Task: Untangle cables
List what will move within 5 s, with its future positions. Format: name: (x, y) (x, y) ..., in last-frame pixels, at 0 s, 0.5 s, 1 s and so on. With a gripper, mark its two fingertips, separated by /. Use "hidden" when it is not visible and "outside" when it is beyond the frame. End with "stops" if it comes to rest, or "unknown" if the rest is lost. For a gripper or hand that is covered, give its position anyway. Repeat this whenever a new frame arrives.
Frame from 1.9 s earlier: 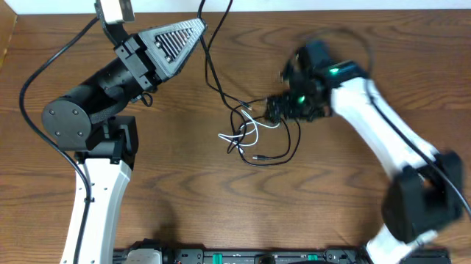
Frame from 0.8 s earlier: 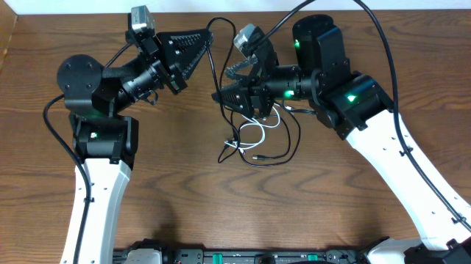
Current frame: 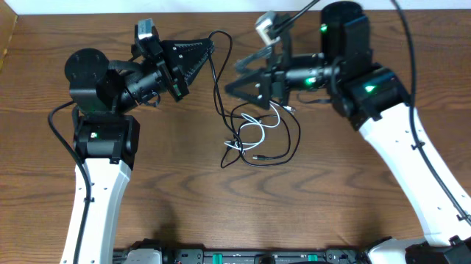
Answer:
long black cable: (225, 101) (232, 111) (258, 77) (324, 66) (390, 55) (447, 26) (455, 62) (454, 67) (455, 62) hidden (455, 62)
white cable: (254, 129) (254, 129) (254, 129) (272, 109) (290, 88) (294, 84) stops
black USB cable: (267, 136) (267, 136) (267, 136) (276, 128) (285, 120) stops
robot's left gripper: (214, 51)/(213, 49) (228, 55)/(228, 54) (229, 68)/(228, 43) (226, 86)/(236, 69) (224, 89)/(238, 79) (214, 98)/(232, 85) (208, 96)/(227, 84) (208, 97)/(228, 84) (214, 99)/(235, 89) (210, 99)/(234, 94) (189, 98)/(216, 92)
robot's right gripper: (225, 91)/(232, 72) (212, 85)/(213, 84) (265, 21)/(265, 21) outside outside outside outside outside outside (360, 43)/(393, 55) (307, 80)/(330, 81)

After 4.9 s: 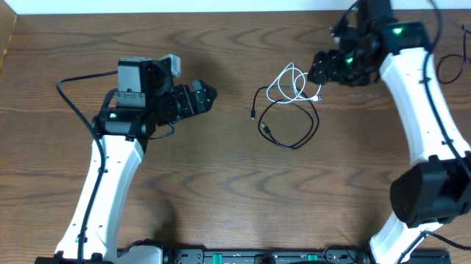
white cable: (294, 84) (294, 84) (296, 81) (301, 72) (307, 63) (346, 68) (376, 85) (435, 100) hidden hidden hidden
black USB cable: (287, 119) (287, 119) (287, 118) (287, 118) (288, 117) (292, 123) (294, 126) stops
robot's right gripper: (309, 78)/(334, 79) (305, 73)/(322, 72) (295, 87)/(305, 86) (295, 80)/(295, 80) (324, 4)/(324, 4) outside (401, 31)/(401, 31) outside outside (447, 50)/outside (330, 83)/(360, 89)

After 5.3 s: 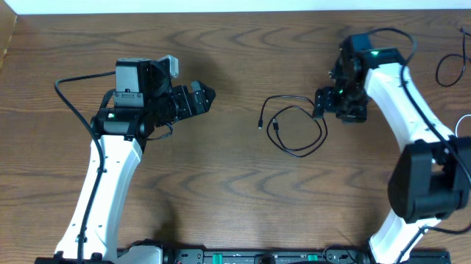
black USB cable: (294, 126) (294, 126) (294, 126) (285, 126) (285, 117) (300, 106) (317, 108) (324, 106) (347, 113) stops
robot's left gripper: (188, 98)/(217, 92) (186, 105)/(215, 98) (185, 105)/(214, 99) (185, 109)/(214, 101) stops
robot's right gripper: (314, 116)/(341, 121) (319, 124)/(335, 127) (316, 142)/(330, 144) (319, 137)/(319, 137) (303, 105)/(303, 105) (318, 80)/(318, 80) (328, 85)/(328, 85) (356, 70)/(356, 70) outside (390, 52)/(406, 57) (327, 84)/(341, 83)

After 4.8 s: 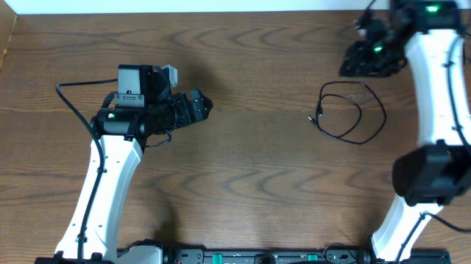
black USB cable: (347, 113) (347, 113) (347, 113) (347, 114) (346, 110) (347, 88) hidden hidden (436, 92) stops
robot's right gripper: (341, 73)/(357, 74) (318, 98)/(331, 98) (312, 117)/(324, 117) (308, 116)/(311, 116) (314, 121)/(314, 121) (409, 19)/(409, 19) outside outside outside (377, 28)/(409, 39) (296, 90)/(332, 84)

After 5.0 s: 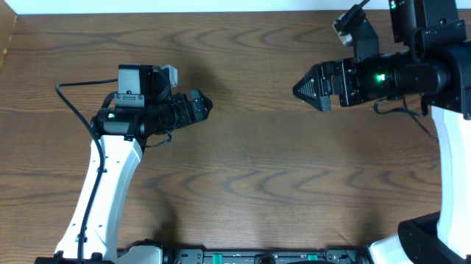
robot's left gripper: (185, 110)/(214, 102) (185, 110)/(214, 102) (185, 110)/(214, 102) (185, 110)/(214, 102) (185, 110)/(214, 102) (185, 110)/(214, 102) (185, 110)/(214, 102) (184, 113)/(213, 105) (168, 97)/(203, 104) (145, 120)/(186, 135) (144, 137)/(185, 149)
robot's right gripper: (296, 90)/(332, 84) (289, 102)/(326, 80) (304, 81)/(344, 49) (327, 127)/(369, 104) (329, 152)/(371, 135) (332, 156)/(372, 142) stops

